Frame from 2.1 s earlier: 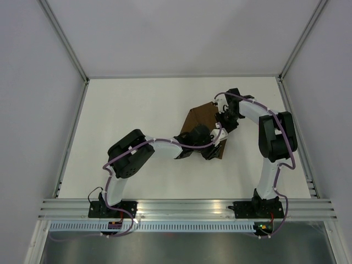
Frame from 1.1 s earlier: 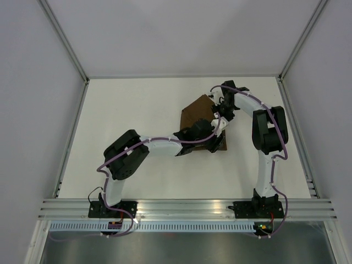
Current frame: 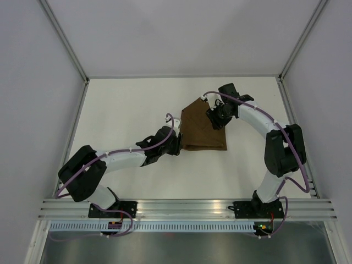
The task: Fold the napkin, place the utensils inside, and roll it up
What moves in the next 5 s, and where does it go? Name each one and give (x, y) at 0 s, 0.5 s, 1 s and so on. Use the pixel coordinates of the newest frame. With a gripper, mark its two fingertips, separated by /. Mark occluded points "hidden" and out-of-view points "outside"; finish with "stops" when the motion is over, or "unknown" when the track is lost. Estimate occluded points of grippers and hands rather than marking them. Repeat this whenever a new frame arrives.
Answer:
robot's left gripper: (175, 144)/(181, 146) (179, 145)/(187, 147) (174, 146)/(181, 147) (173, 146)/(180, 147) (172, 143)/(180, 145) (164, 127)/(174, 127) (157, 118)/(167, 118) (159, 119)/(170, 120) (162, 120)/(171, 122) (169, 125)/(175, 128) (187, 146)/(193, 155)
robot's right gripper: (214, 127)/(219, 123) (213, 127)/(218, 122) (213, 129)/(218, 124) (214, 130)/(218, 126) (215, 132)/(219, 127) (207, 151)/(208, 139) (206, 151)/(207, 139) (206, 149)/(206, 142) (205, 145)/(205, 143) (206, 146)/(205, 144) (209, 154)/(209, 153)

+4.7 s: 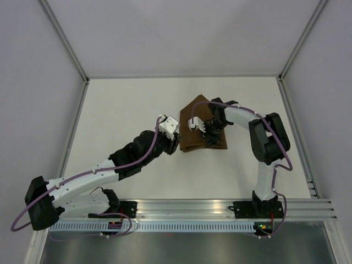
brown cloth napkin: (203, 126) (207, 134) (209, 139) (211, 140) (211, 140) (211, 139) (209, 139) (207, 139) (206, 139) (205, 139) (203, 137)
robot's left gripper: (175, 132)/(182, 137) (194, 152)/(199, 162) (206, 156)/(210, 167) (211, 155)/(213, 165) (212, 162)/(212, 162) (213, 161)/(214, 161) (210, 161)/(210, 161) (209, 160)/(209, 160) (209, 160)/(209, 160) (207, 160)/(207, 160) (202, 150)/(205, 152)
robot's right gripper: (207, 147)/(206, 146) (211, 157)/(211, 156) (213, 161)/(213, 160) (214, 162)/(214, 161) (214, 162)/(214, 161) (217, 158)/(217, 153) (226, 141)/(227, 135) (222, 158)/(224, 145) (211, 163)/(211, 150) (208, 160)/(208, 157) (208, 158)/(208, 156)

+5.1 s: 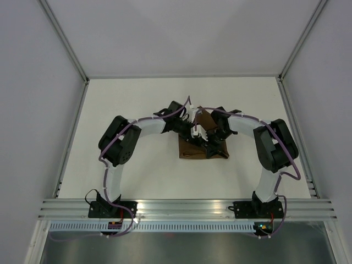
brown cloth napkin: (202, 136) (204, 139) (205, 140) stops
robot's left gripper: (197, 144)/(200, 145) (178, 129)/(184, 131) (189, 145)/(196, 153) (203, 158)/(206, 167) (209, 158)/(211, 167) (210, 163)/(210, 165) (210, 163)/(211, 164) (210, 163)/(210, 164) (210, 162)/(210, 163) (209, 164)/(209, 164) (203, 155)/(205, 158)
robot's right gripper: (207, 157)/(207, 156) (208, 160)/(208, 159) (209, 161)/(209, 161) (210, 163)/(209, 163) (210, 164)/(210, 164) (211, 164)/(211, 163) (211, 153)/(211, 150) (224, 140)/(227, 134) (215, 168)/(216, 155) (209, 164)/(209, 159) (208, 163)/(208, 161)

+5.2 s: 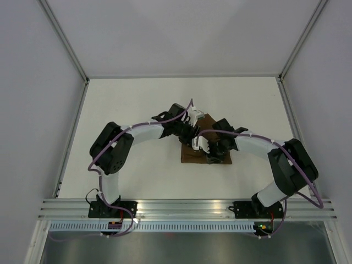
robot's left gripper: (196, 145)/(200, 148) (180, 139)/(187, 144) (199, 157)/(203, 166) (208, 160)/(211, 168) (212, 163)/(212, 164) (212, 162)/(212, 162) (212, 161)/(212, 162) (214, 164)/(214, 164) (210, 161)/(213, 162) (198, 144)/(203, 145) (183, 139)/(189, 142)
robot's right gripper: (208, 162)/(208, 160) (209, 161)/(208, 159) (211, 165)/(211, 164) (211, 165)/(211, 164) (213, 164)/(212, 163) (222, 142)/(222, 137) (222, 163)/(224, 152) (214, 165)/(215, 155) (213, 163)/(213, 159) (209, 160)/(209, 157) (211, 160)/(210, 158)

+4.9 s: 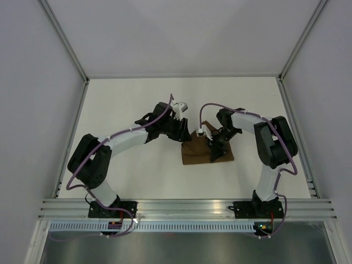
robot's left gripper: (185, 137)/(191, 139) (190, 151)/(195, 158) (205, 160)/(207, 170) (210, 160)/(211, 166) (211, 160)/(212, 164) (211, 160)/(212, 164) (209, 158)/(210, 161) (209, 158)/(211, 160) (210, 160)/(212, 161) (207, 157)/(211, 158) (187, 130)/(192, 132)
robot's right gripper: (211, 160)/(210, 158) (210, 161)/(210, 159) (211, 164)/(211, 163) (211, 164)/(211, 163) (213, 163)/(213, 162) (216, 150)/(217, 145) (231, 137)/(235, 128) (220, 165)/(222, 151) (212, 165)/(213, 153) (212, 160)/(212, 156) (211, 160)/(211, 156)

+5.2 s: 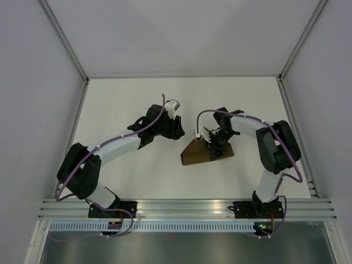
robot's left gripper: (178, 131)/(184, 133) (192, 148)/(200, 156) (206, 159)/(210, 169) (209, 161)/(211, 167) (209, 161)/(210, 164) (209, 160)/(210, 162) (208, 157)/(209, 159) (208, 157)/(209, 158) (208, 157)/(209, 158) (200, 151)/(204, 154) (178, 135)/(185, 139)
robot's right gripper: (211, 159)/(210, 156) (210, 161)/(210, 159) (211, 164)/(211, 162) (211, 165)/(211, 163) (212, 165)/(211, 161) (215, 145)/(217, 137) (226, 150)/(230, 137) (215, 163)/(216, 148) (212, 159)/(212, 153) (210, 159)/(210, 154) (210, 159)/(210, 155)

